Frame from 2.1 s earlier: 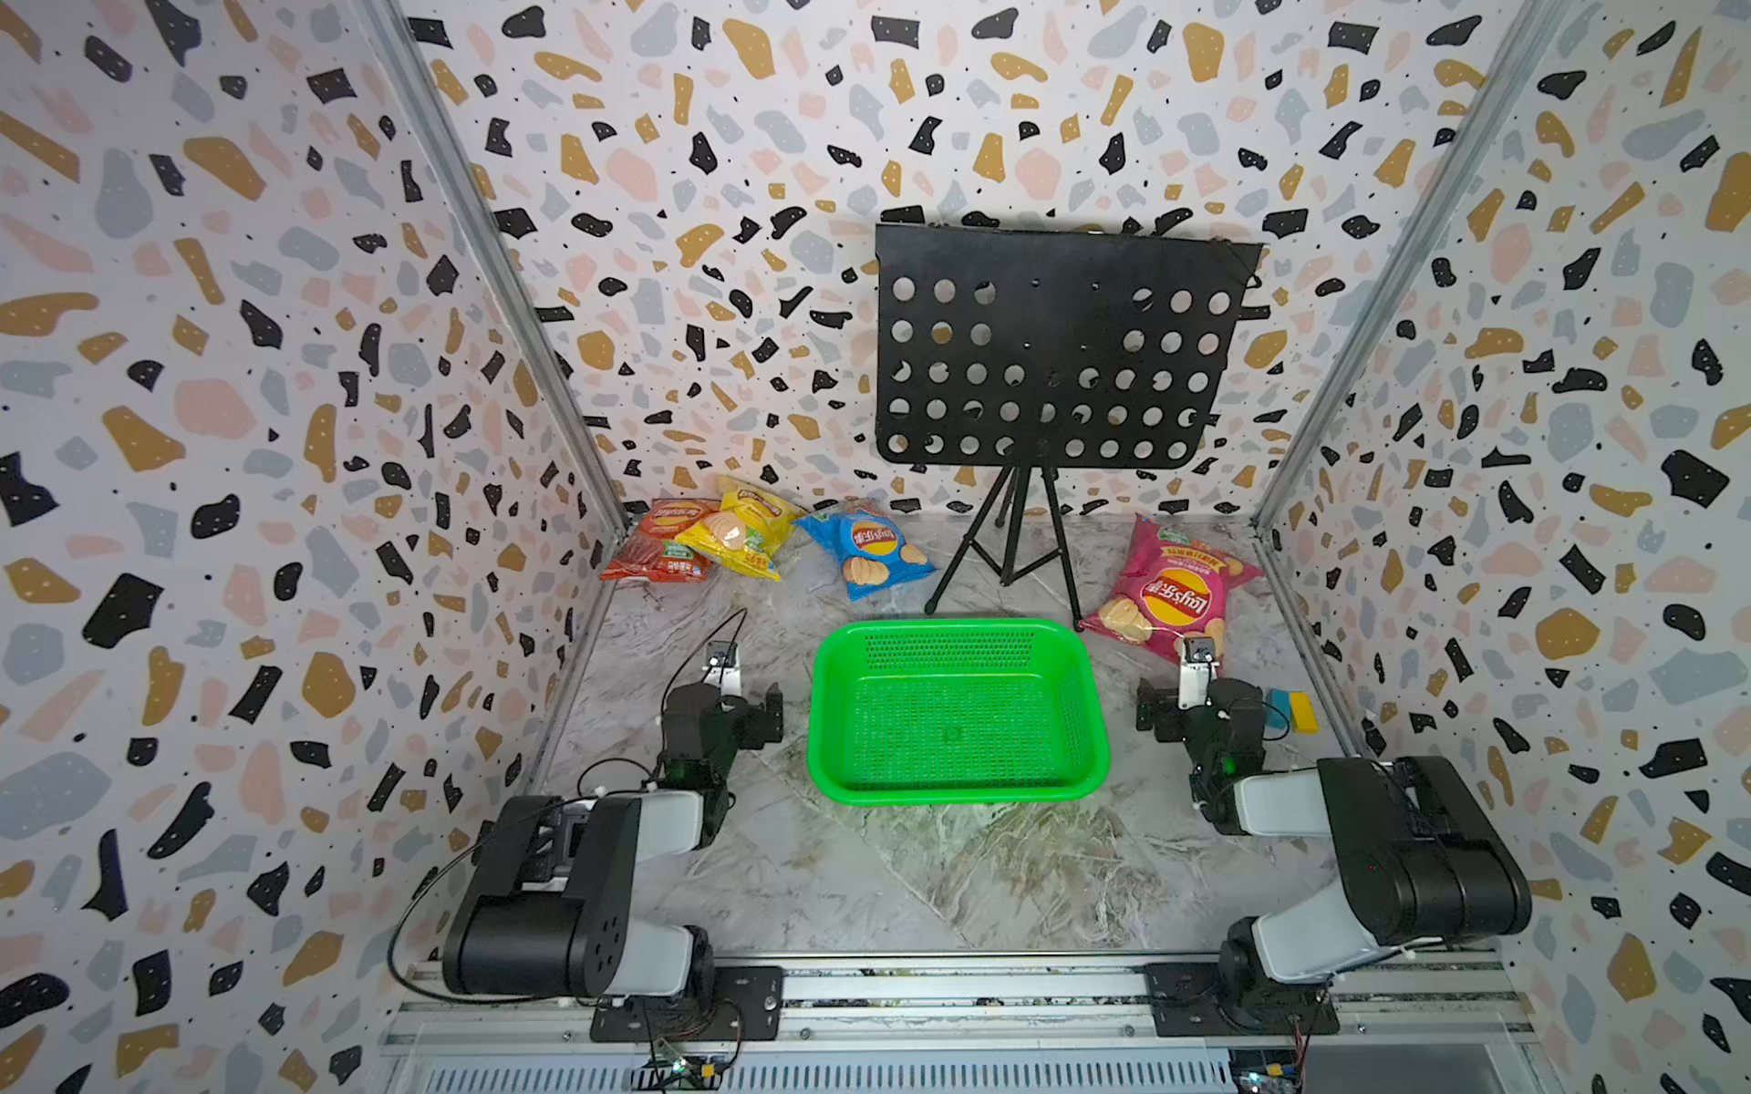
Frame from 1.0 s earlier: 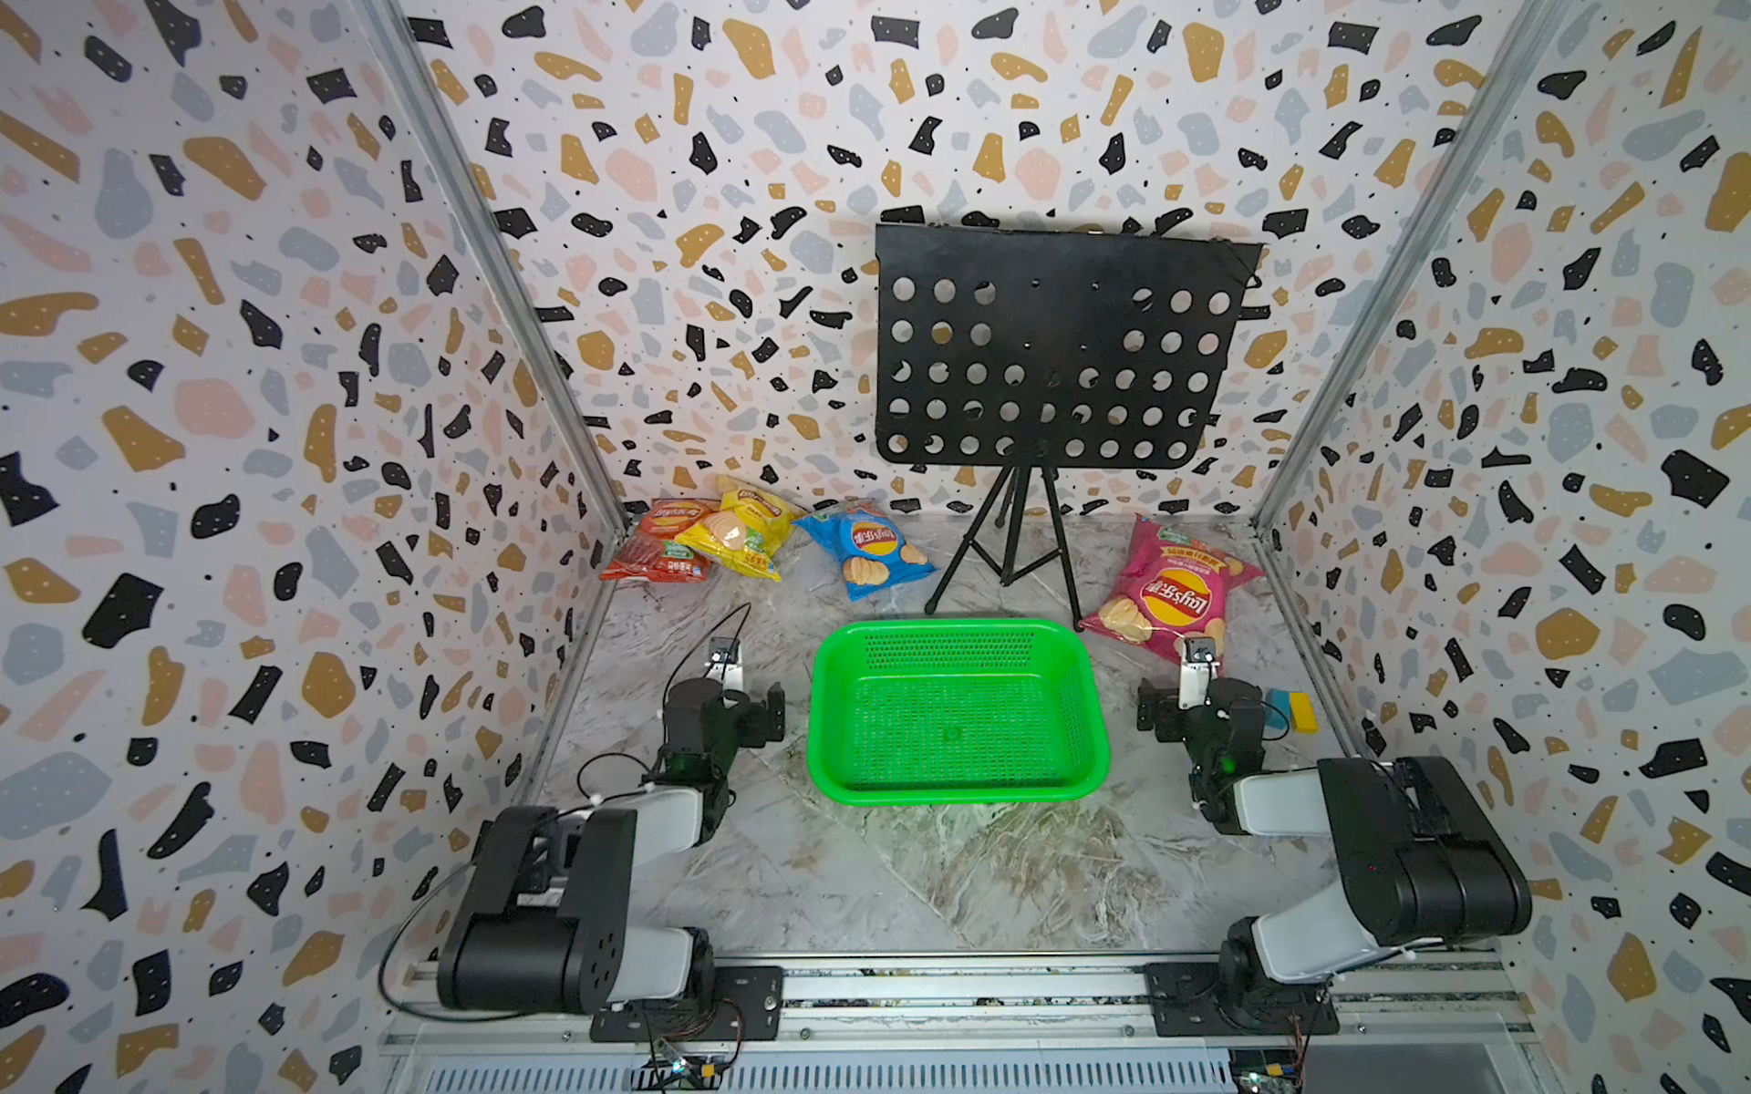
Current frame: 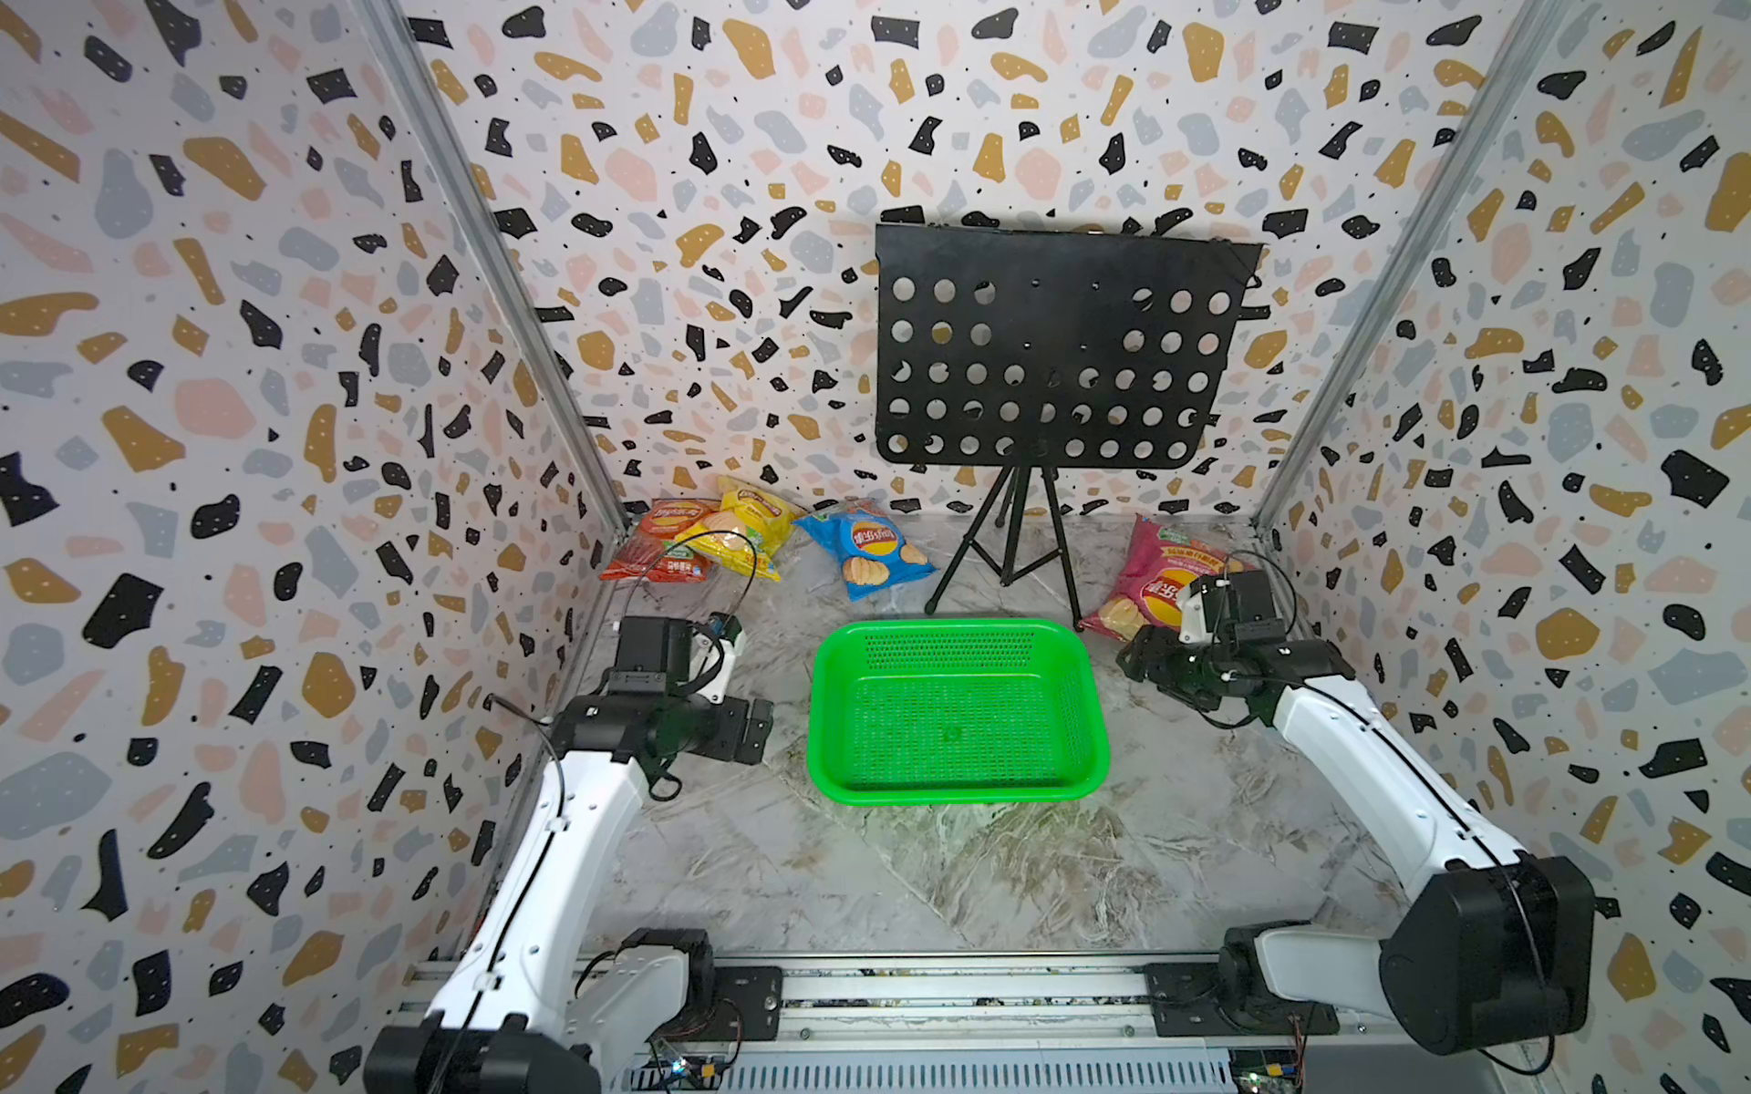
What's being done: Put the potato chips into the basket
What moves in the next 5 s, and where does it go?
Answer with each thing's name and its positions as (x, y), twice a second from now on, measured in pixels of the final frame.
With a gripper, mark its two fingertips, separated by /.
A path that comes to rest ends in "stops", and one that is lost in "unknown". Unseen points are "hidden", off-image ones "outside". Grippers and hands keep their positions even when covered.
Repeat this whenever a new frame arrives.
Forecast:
blue chip bag: (867, 552) (867, 552) (867, 552) (867, 552) (849, 549) (830, 545) (864, 607) (911, 686) (929, 705) (926, 714) (909, 720)
left gripper: (769, 706)/(758, 760) (813, 613)/(807, 658) (845, 557)/(843, 592) (859, 555)/(856, 580) (847, 539)/(844, 559) (834, 523)/(831, 538) (852, 580)/(848, 593) (878, 656)/(873, 667) (900, 674)/(894, 685) (883, 675)/(864, 697) (841, 670)/(800, 709)
right gripper: (1135, 632)/(1122, 667) (1130, 644)/(1127, 678) (1127, 653)/(1131, 686) (1127, 659)/(1135, 692) (1131, 663)/(1142, 697) (1135, 667)/(1148, 702) (1134, 671)/(1150, 707) (1133, 676)/(1152, 711) (1127, 677)/(1146, 714) (1098, 683)/(1117, 718) (1055, 691)/(1072, 725)

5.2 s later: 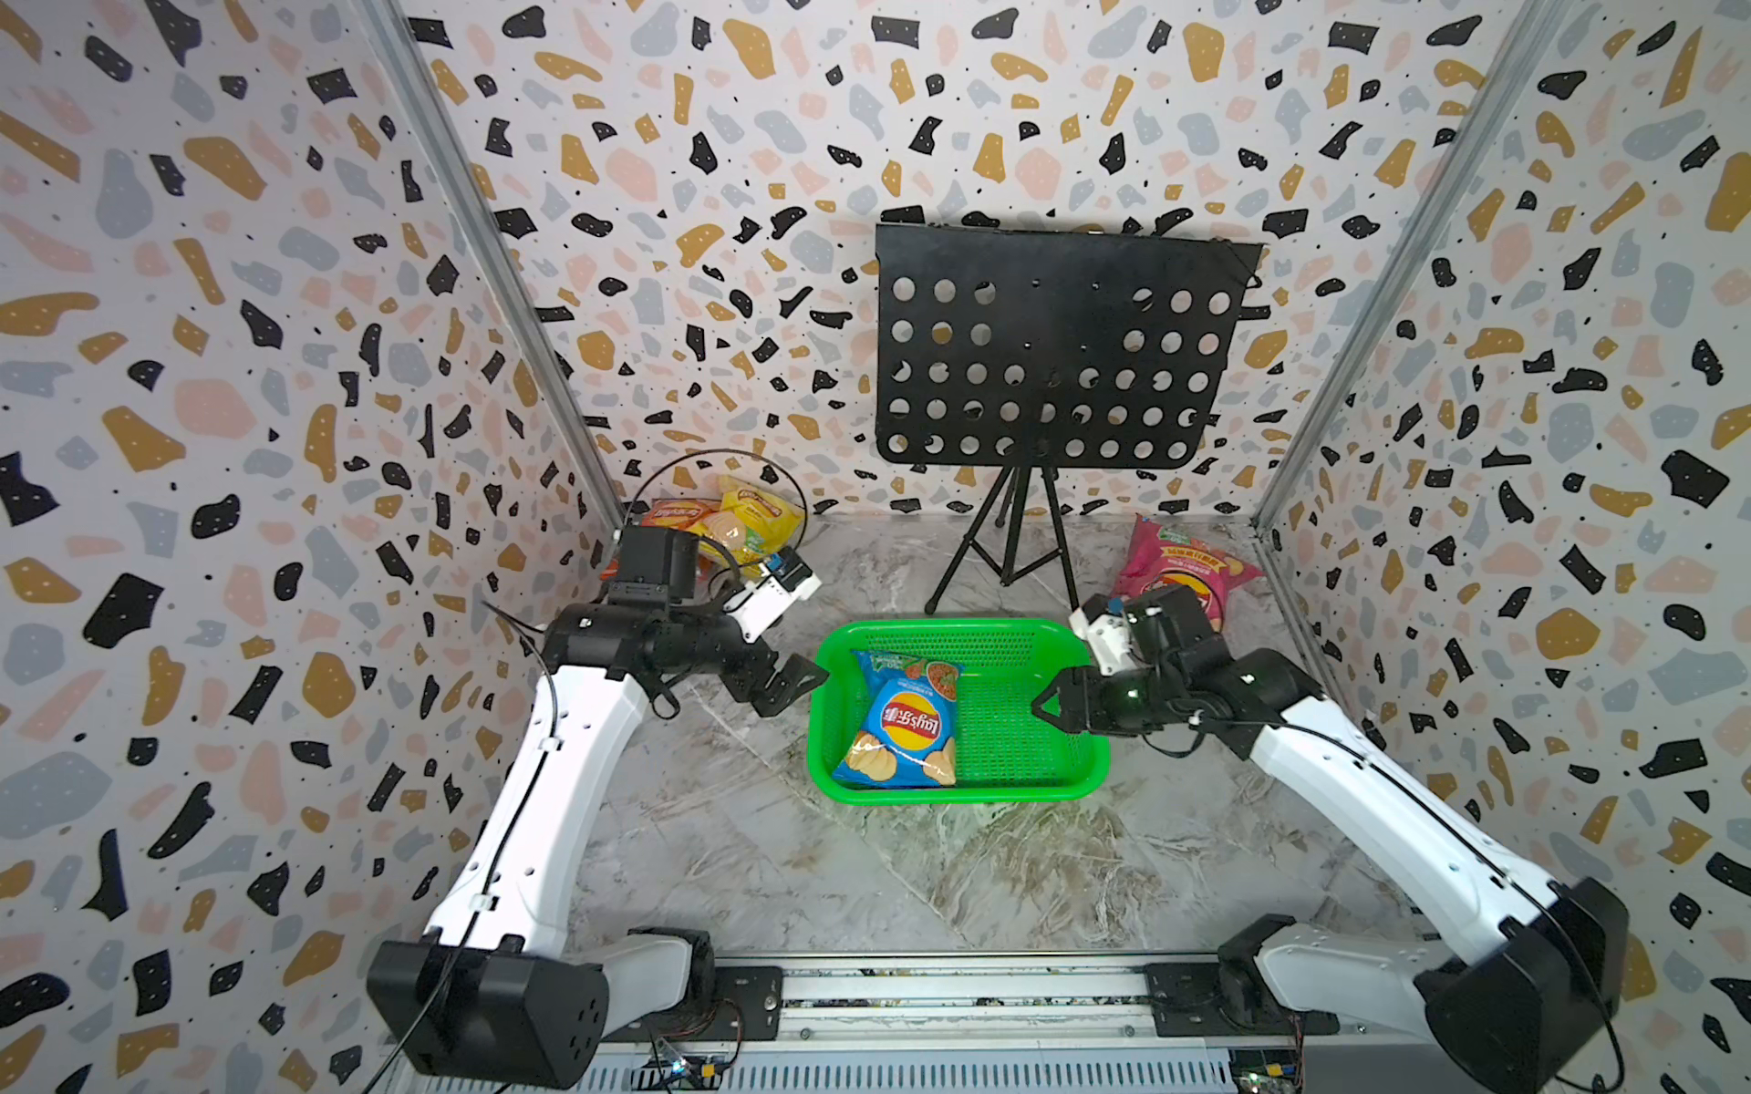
left gripper: (823, 667)/(774, 714) (770, 700)/(750, 747) (761, 695)/(750, 747) (753, 666)/(742, 719) (747, 626)/(736, 680) (747, 544)/(739, 591) (763, 528)/(754, 570) (780, 511)/(769, 550) (776, 520)/(768, 541) (767, 520)/(760, 540) (754, 543)/(748, 565)
right gripper: (1037, 695)/(1053, 728) (930, 664)/(944, 702) (886, 681)/(906, 717) (883, 683)/(903, 720) (891, 680)/(910, 720) (941, 662)/(960, 708) (960, 684)/(982, 732) (980, 706)/(1004, 755) (984, 703)/(1009, 755) (992, 702)/(1018, 754) (1012, 699)/(1038, 752)

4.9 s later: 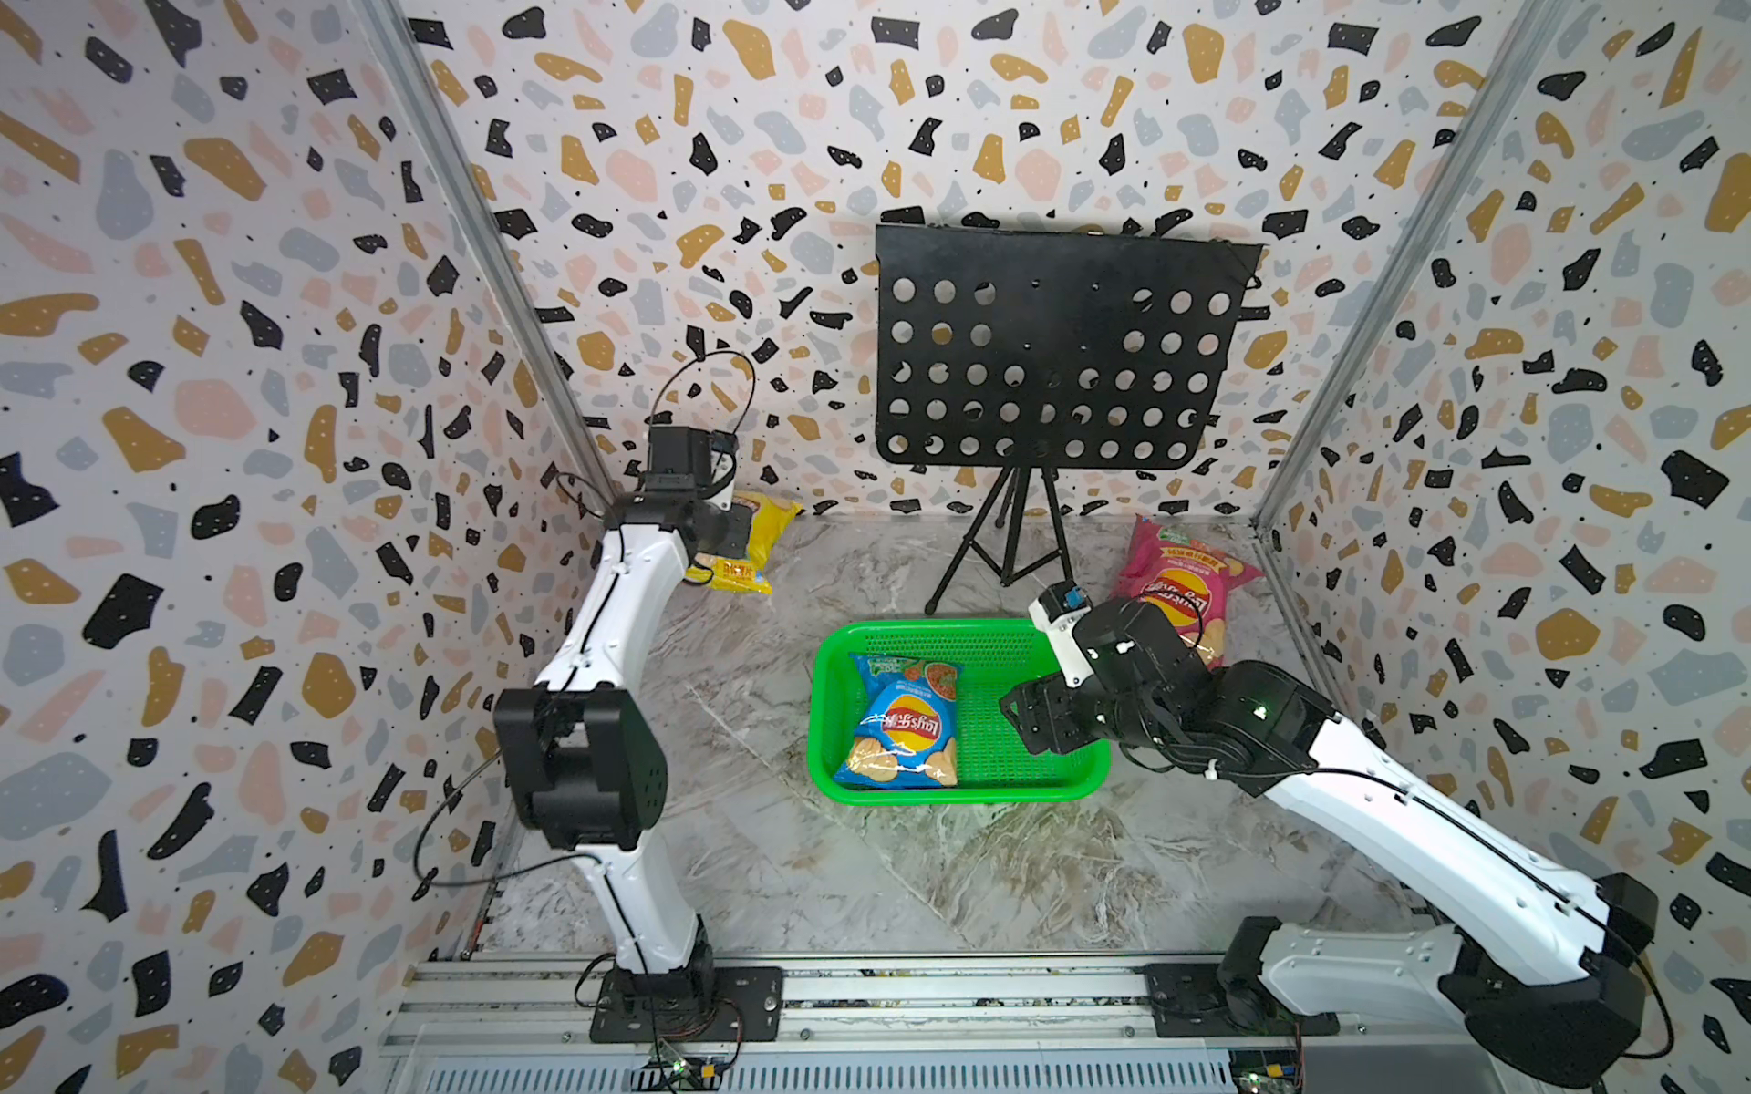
yellow chip bag: (736, 544) (793, 632) (895, 684) (980, 673) (997, 687) (996, 706) stops
left gripper: (752, 520)/(747, 542) (761, 637)/(752, 659) (859, 667)/(851, 684) (974, 651)/(963, 670) (1023, 668)/(1009, 695) (1025, 654)/(1007, 706) (928, 649)/(909, 704) (835, 678)/(816, 730) (828, 704)/(809, 756) stops
right gripper: (1001, 700)/(1029, 752) (1053, 692)/(1075, 752) (1105, 689)/(1122, 755) (1119, 695)/(1133, 760) (1121, 700)/(1132, 763) (1104, 711)/(1113, 769) (1018, 712)/(1032, 761) (937, 703)/(957, 745) (935, 719)/(954, 758) (974, 700)/(990, 741) (1011, 672)/(1024, 716)

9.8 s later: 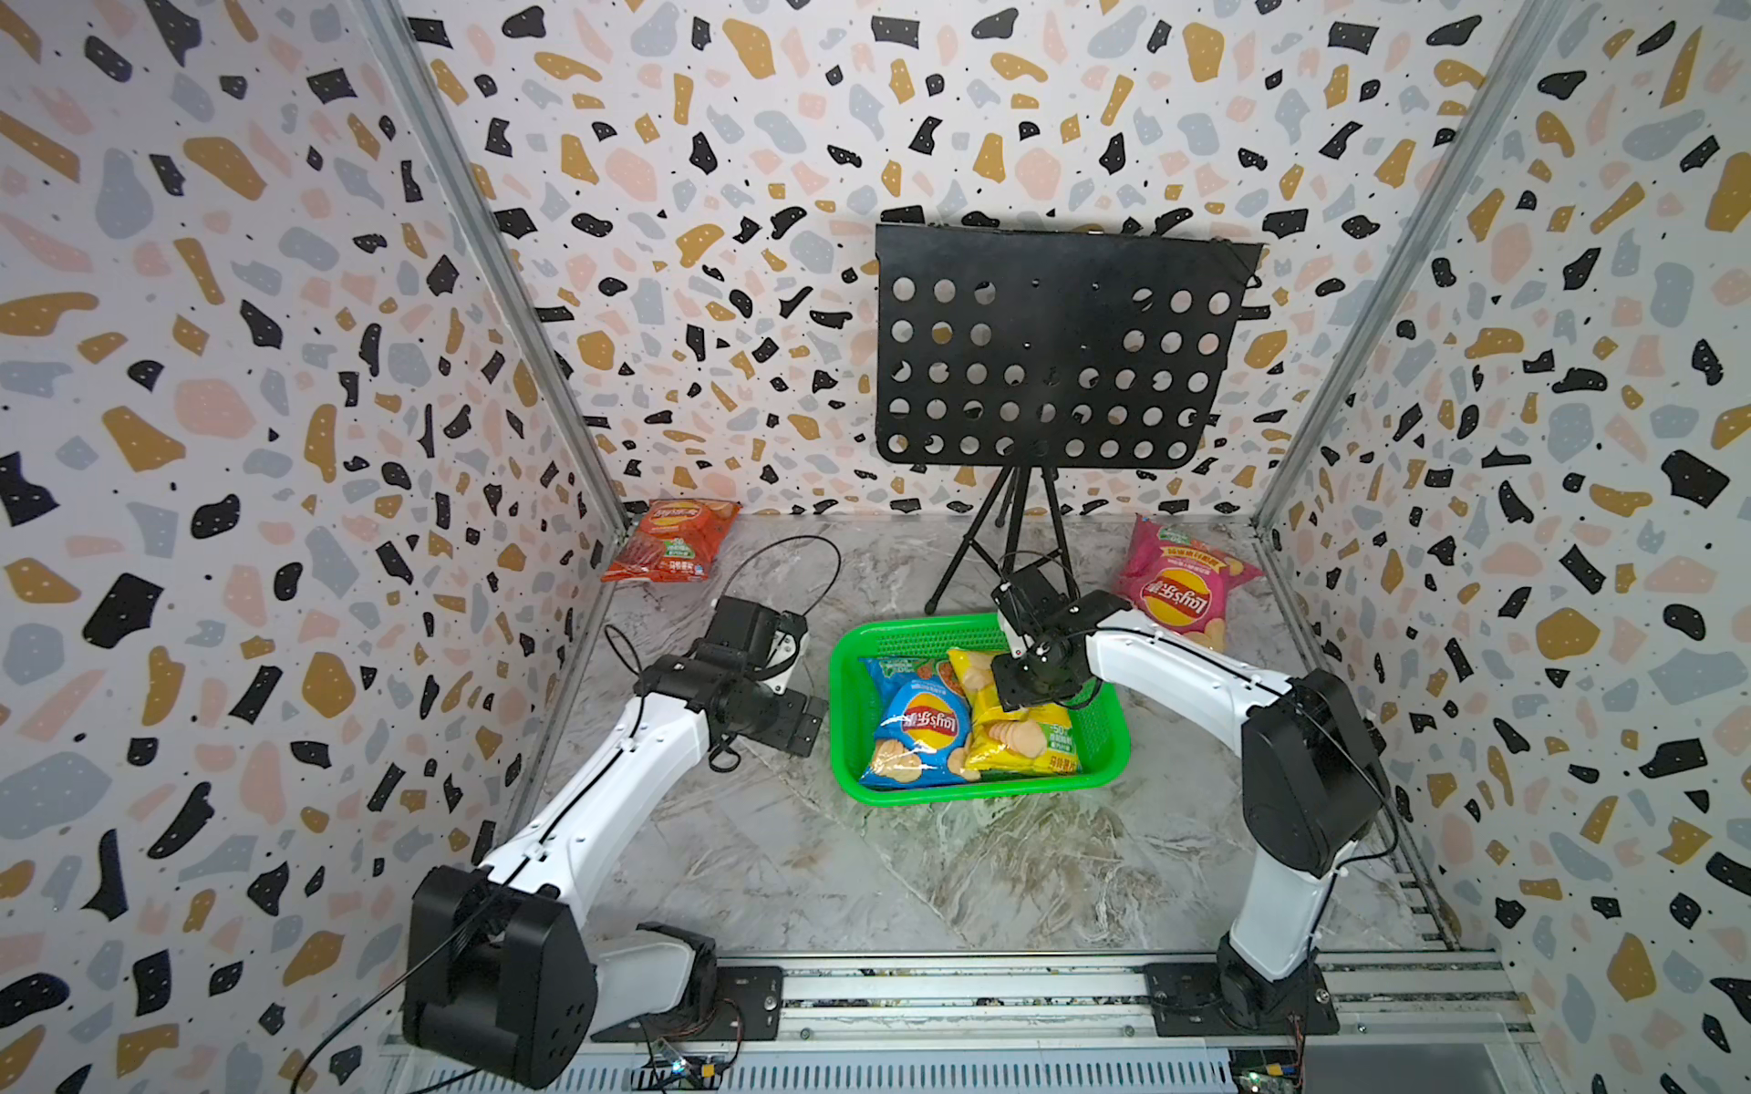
red-orange chip bag: (670, 542) (670, 542) (670, 542) (670, 542) (670, 542) (676, 542) (679, 542) (684, 574) (713, 617) (825, 683) (888, 679)
left gripper: (826, 706)/(807, 758) (807, 689)/(788, 741) (756, 579)/(744, 626) (729, 508)/(718, 549) (714, 517)/(706, 555) (706, 529)/(700, 555) (703, 536)/(698, 553) (698, 562)/(692, 580) (719, 610)/(713, 629) (816, 680)/(808, 699) (897, 673)/(888, 695)
right gripper: (993, 670)/(1004, 708) (999, 654)/(1010, 697) (1027, 679)/(1043, 723) (1021, 686)/(1037, 730) (1020, 686)/(1037, 730) (1026, 685)/(1041, 730) (1029, 684)/(1042, 730) (1034, 684)/(1048, 730) (1038, 684)/(1051, 730) stops

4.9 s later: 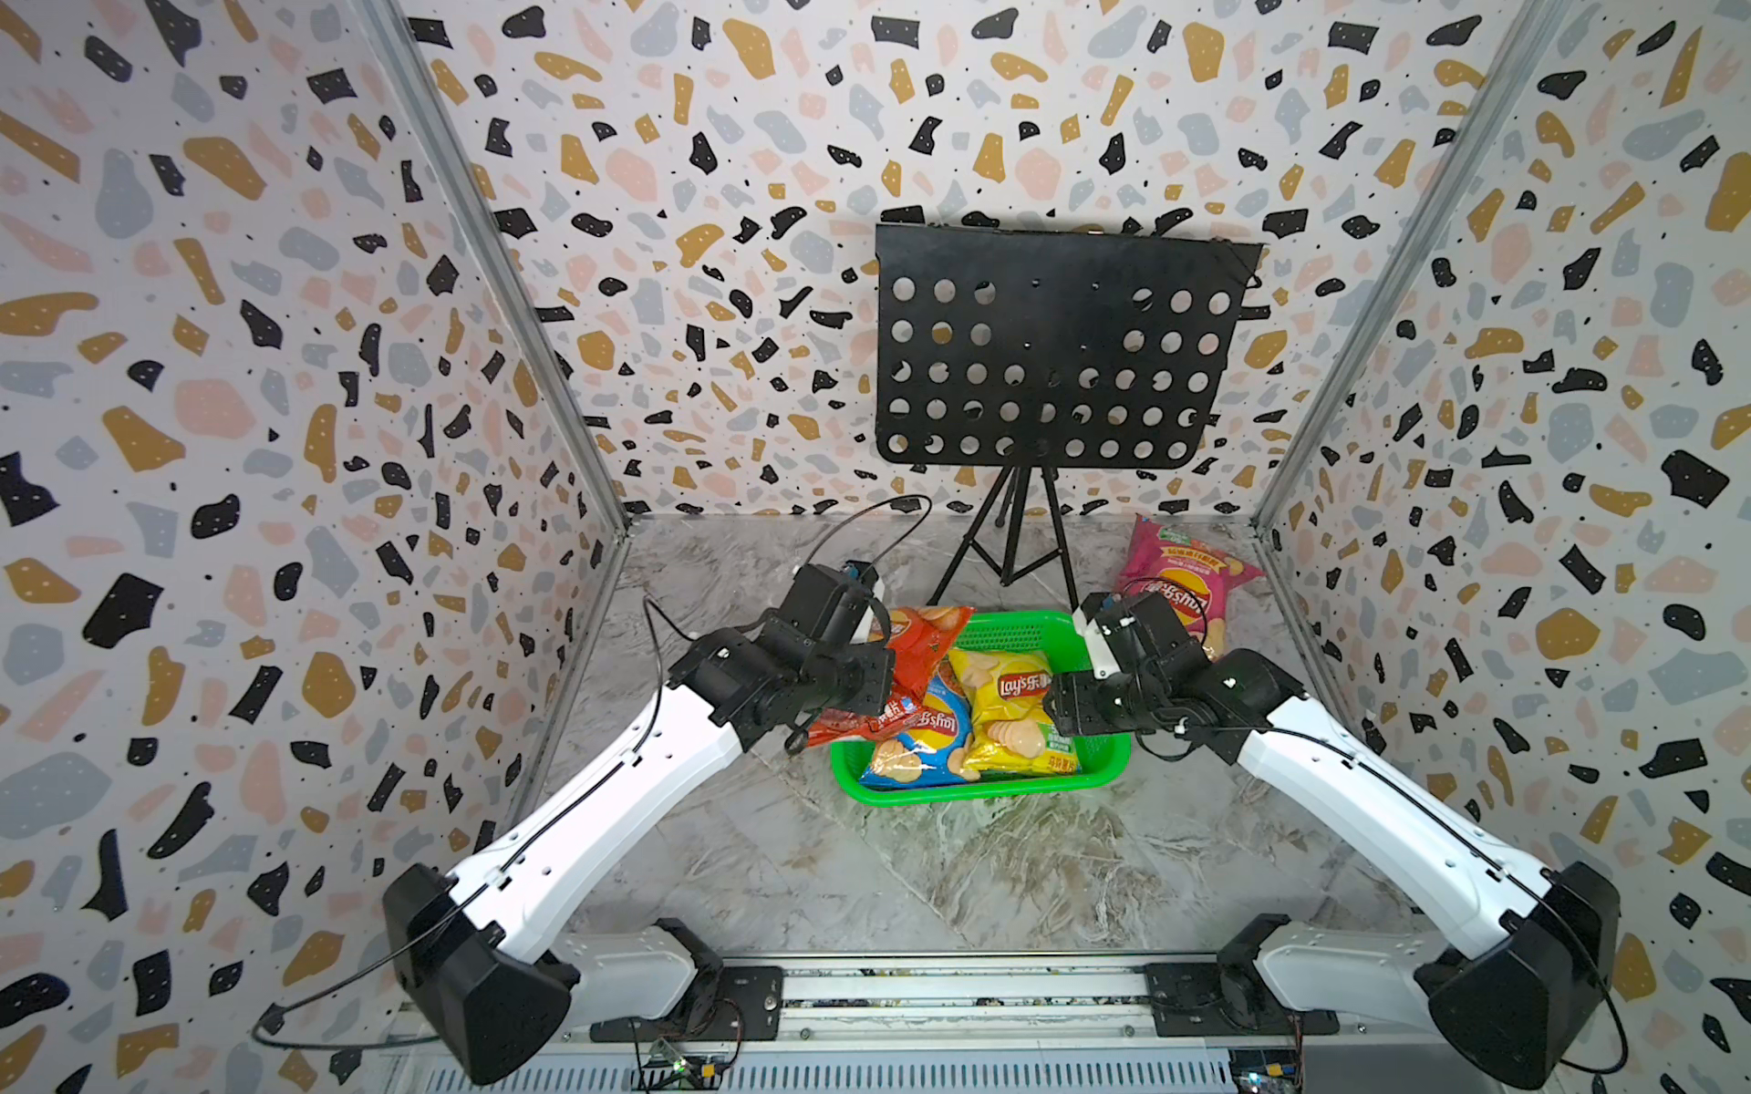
red-orange chip bag: (886, 678) (900, 686) (903, 687) (901, 688) (902, 693) (908, 708) stops
left gripper: (892, 673)/(884, 692) (931, 675)/(919, 717) (855, 612)/(839, 674) (837, 678)/(817, 735) (822, 726)/(801, 778) (815, 719)/(797, 773) stops
right gripper: (1051, 686)/(1061, 733) (1047, 681)/(1060, 727) (978, 696)/(994, 742) (958, 709)/(975, 753) (947, 718)/(965, 760) (958, 715)/(981, 758) (937, 702)/(961, 743) (906, 688)/(928, 727) (987, 644)/(1003, 691) (1128, 611)/(1127, 656) (1217, 616)/(1201, 650)

